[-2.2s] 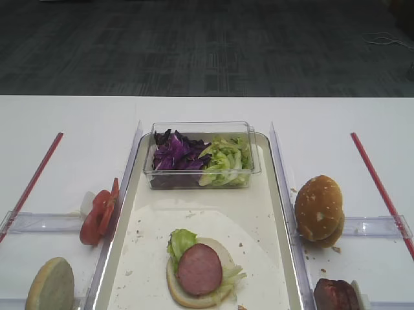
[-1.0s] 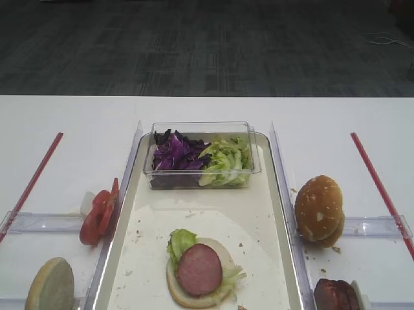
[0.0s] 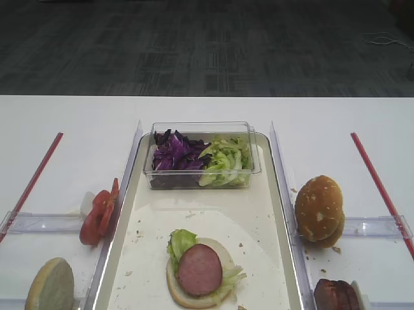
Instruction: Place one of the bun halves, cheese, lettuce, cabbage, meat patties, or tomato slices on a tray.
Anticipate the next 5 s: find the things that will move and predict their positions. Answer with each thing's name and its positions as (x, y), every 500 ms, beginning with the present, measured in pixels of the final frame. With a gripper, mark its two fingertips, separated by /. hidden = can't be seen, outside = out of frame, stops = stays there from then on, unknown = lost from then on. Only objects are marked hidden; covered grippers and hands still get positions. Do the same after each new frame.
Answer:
robot's left gripper: outside outside outside outside (5, 148)/(35, 147) (32, 117)/(59, 117) (44, 111)/(69, 110) (39, 113)/(64, 112) (80, 116)/(105, 117) (126, 118)/(150, 119) (147, 119)/(170, 121)

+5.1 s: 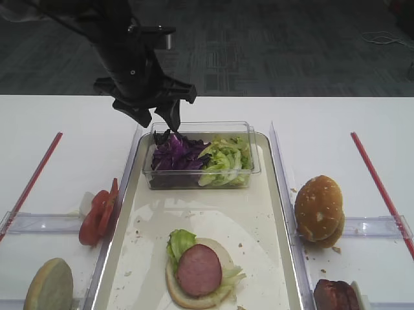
purple cabbage strips: (174, 149) (174, 149) (175, 150) (174, 153) (174, 154) (173, 152) (171, 139) (172, 131) (160, 137) (140, 153) (118, 191)
robot's left gripper: (151, 124)/(174, 126) (166, 135)/(188, 138) (170, 152)/(190, 154) (171, 155)/(188, 157) (172, 155)/(180, 157) (173, 157)/(176, 157) (169, 135)/(173, 136) (170, 128)/(173, 129) (162, 132)/(166, 133) (138, 147)/(142, 148) (114, 190)/(118, 192)

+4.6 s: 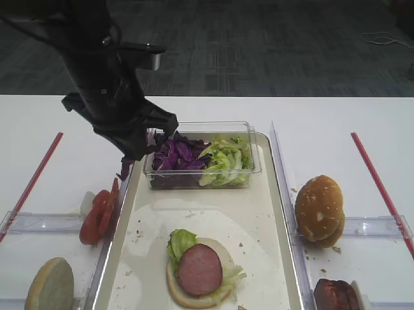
purple cabbage strips: (136, 156) (114, 200) (135, 218) (161, 220) (171, 227) (181, 235) (190, 244) (197, 253) (193, 259) (190, 262) (189, 262)
robot's left gripper: (135, 155)/(139, 156) (113, 199)/(118, 201) (139, 216)/(143, 219) (162, 223)/(165, 226) (160, 227)/(162, 231) (193, 236)/(195, 240) (201, 249)/(203, 253) (200, 258)/(203, 262) (195, 264)/(198, 267) (192, 262)/(200, 271) (188, 256)/(206, 276)

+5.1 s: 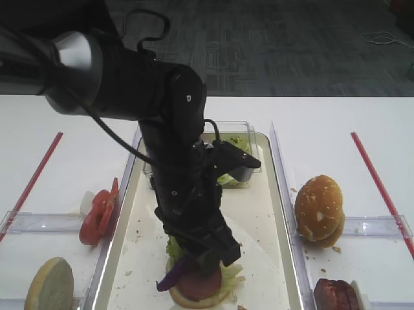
robot's left gripper: (190, 251)/(210, 273) (197, 232)/(222, 256) (199, 204)/(226, 225) (191, 192)/(217, 211) (139, 158)/(165, 168) (68, 137)/(96, 141) (2, 129)/(33, 129) outside/(14, 119) outside outside outside

